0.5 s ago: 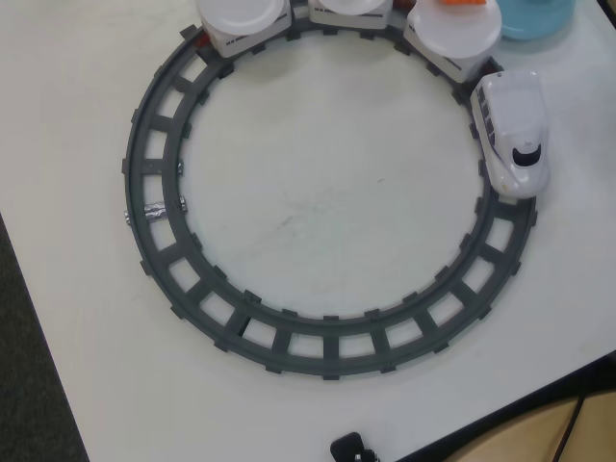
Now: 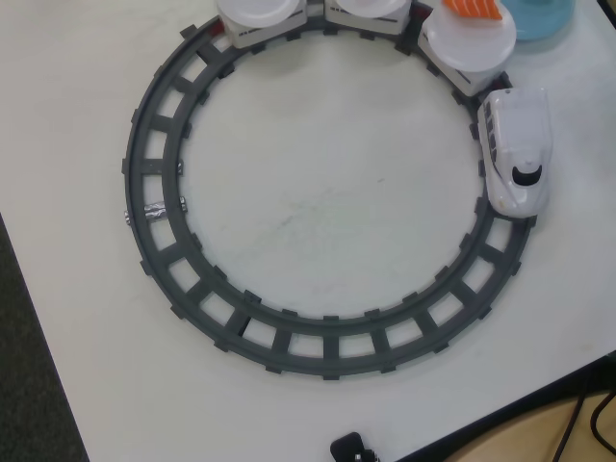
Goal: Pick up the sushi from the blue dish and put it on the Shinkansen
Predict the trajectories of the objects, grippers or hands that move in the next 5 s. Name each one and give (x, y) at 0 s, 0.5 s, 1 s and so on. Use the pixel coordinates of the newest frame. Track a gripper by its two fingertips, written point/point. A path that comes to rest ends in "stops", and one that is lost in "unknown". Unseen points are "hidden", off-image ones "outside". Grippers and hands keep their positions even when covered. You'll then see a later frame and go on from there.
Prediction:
orange salmon sushi: (472, 5) (485, 21) (499, 38) (512, 54) (521, 73) (531, 93) (539, 113) (541, 135) (544, 156) (546, 177) (540, 198)
red and white octopus sushi: hidden hidden hidden (423, 0) (442, 7) (461, 14) (478, 22) (490, 39) (502, 55) (513, 71) (521, 90)
white Shinkansen locomotive: (516, 151) (515, 170) (515, 188) (514, 207) (506, 225) (498, 243) (489, 261) (476, 276) (463, 291) (449, 305) (430, 315)
train car with white plate: (468, 42) (479, 57) (491, 71) (502, 86) (510, 104) (517, 122) (522, 140) (521, 159) (521, 178) (518, 197) (511, 215)
train car with white plate: (369, 0) (387, 3) (405, 6) (423, 10) (439, 21) (455, 33) (470, 45) (482, 60) (493, 74) (504, 89) (510, 106)
train car with white plate: (262, 2) (279, 1) (297, 1) (315, 0) (334, 0) (353, 0) (372, 1) (390, 4) (408, 7) (426, 12) (441, 23)

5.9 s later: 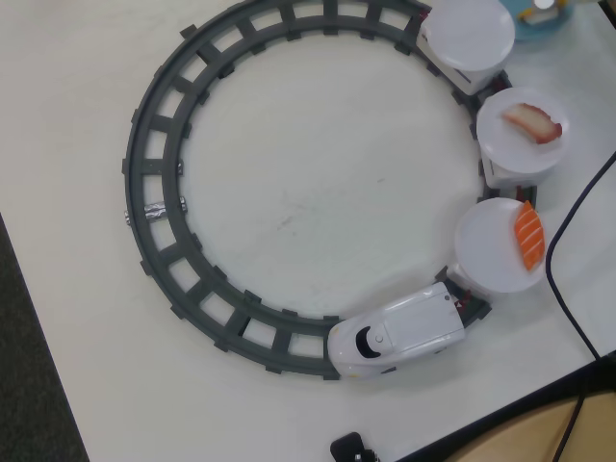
yellow egg sushi: (542, 11) (542, 14) (542, 18) hidden hidden (536, 21) (573, 30) (549, 99) (526, 168) (522, 195) (517, 211)
orange salmon sushi: (529, 236) (517, 256) (504, 276) (488, 293) (473, 309) (454, 322) (435, 334) (412, 343) (389, 351) (366, 356) (342, 358)
red and white octopus sushi: (533, 123) (535, 145) (536, 167) (532, 186) (528, 206) (523, 225) (514, 244) (501, 262) (488, 280) (473, 294) (457, 308)
white Shinkansen locomotive: (397, 332) (373, 336) (350, 341) (329, 342) (307, 343) (288, 340) (269, 334) (250, 325) (232, 317) (217, 306) (202, 295)
train car with white plate: (499, 247) (487, 265) (475, 282) (459, 295) (444, 309) (425, 320) (407, 328) (386, 334) (366, 340) (345, 343) (325, 342)
train car with white plate: (523, 137) (524, 156) (525, 176) (520, 195) (516, 215) (509, 231) (500, 248) (488, 265) (476, 282) (461, 296) (445, 308)
train car with white plate: (468, 42) (480, 57) (493, 71) (502, 87) (512, 103) (518, 119) (523, 137) (524, 156) (525, 175) (523, 194) (518, 212)
white robot gripper: (531, 10)/(537, 20) (535, 11)/(540, 23) (538, 13)/(543, 26) (532, 13)/(539, 25) (526, 13)/(535, 23) (530, 15)/(539, 27) (572, 23)/(580, 36) (545, 95)/(556, 107) (519, 167)/(532, 178) (513, 182)/(537, 194) (518, 162)/(556, 186)

